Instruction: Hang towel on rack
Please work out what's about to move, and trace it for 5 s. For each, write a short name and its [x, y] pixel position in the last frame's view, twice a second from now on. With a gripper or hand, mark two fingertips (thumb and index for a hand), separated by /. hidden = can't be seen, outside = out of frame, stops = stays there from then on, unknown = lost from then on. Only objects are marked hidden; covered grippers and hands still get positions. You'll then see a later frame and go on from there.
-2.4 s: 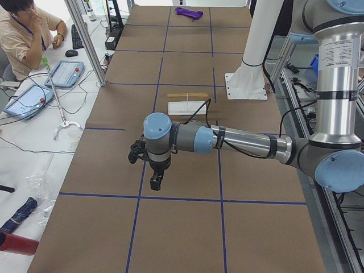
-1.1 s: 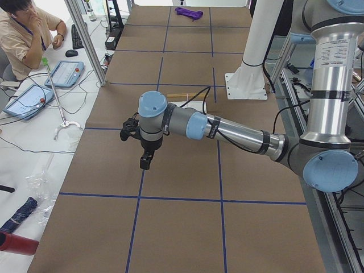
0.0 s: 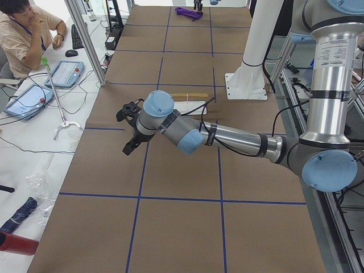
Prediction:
purple towel: [189, 13] [189, 13] [189, 13] [189, 13] [188, 13] [186, 12] [183, 15] [177, 25] [172, 36] [172, 50] [177, 62]
hand on the left: [34, 16]/[35, 11] [28, 17]/[27, 12] [23, 20]/[21, 16] [17, 24]/[15, 20] [15, 25]/[13, 22] [15, 25]/[13, 22] [21, 27]/[18, 24] [35, 32]/[36, 29] [50, 38]/[53, 35] [58, 41]/[61, 39] [58, 43]/[62, 41]
robot's left gripper: [128, 152]/[143, 138] [128, 151]/[143, 137] [128, 150]/[143, 136] [128, 149]/[143, 136] [128, 149]/[143, 136] [126, 147]/[142, 135] [129, 146]/[145, 134] [133, 139]/[146, 126] [143, 107]/[148, 91] [154, 75]/[151, 62] [165, 64]/[161, 55]
robot's right gripper: [198, 15]/[195, 10] [202, 14]/[199, 10] [199, 14]/[197, 10] [200, 14]/[198, 11] [198, 12]/[198, 12] [192, 9]/[192, 9] outside [173, 6]/[173, 6] [170, 19]/[169, 19] [171, 35]/[171, 35] [175, 42]/[175, 42]

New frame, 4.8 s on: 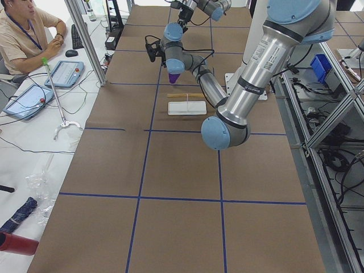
purple towel: [176, 61] [178, 62] [178, 63] [179, 63] [180, 70] [181, 81] [182, 92] [183, 99] stops
robot's left gripper: [163, 66]/[158, 55] [169, 63]/[165, 55] [172, 60]/[169, 53] [170, 56]/[170, 56] [170, 57]/[170, 56] [176, 66]/[175, 66] [183, 96]/[183, 96] [185, 116]/[185, 115] [181, 130]/[185, 120] [164, 166]/[173, 152] [163, 193]/[171, 175]
robot's right gripper: [174, 40]/[174, 40] [177, 42]/[177, 42] [178, 42]/[178, 42] [178, 42]/[178, 42] [182, 47]/[180, 47] [181, 49]/[178, 43] [179, 42]/[175, 34] [178, 33]/[174, 26] [180, 28]/[178, 20] [181, 16]/[180, 10] [184, 8]/[184, 3]

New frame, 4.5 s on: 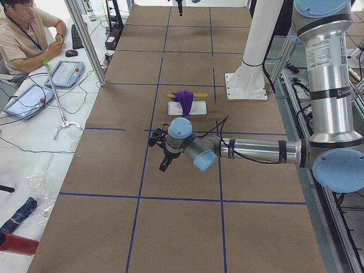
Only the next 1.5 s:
robot's left gripper: [164, 168]/[173, 153] [163, 193]/[171, 176] [170, 201]/[175, 182] [169, 200]/[174, 181]
robot's right gripper: [181, 16]/[180, 9] [184, 8]/[185, 3] stops

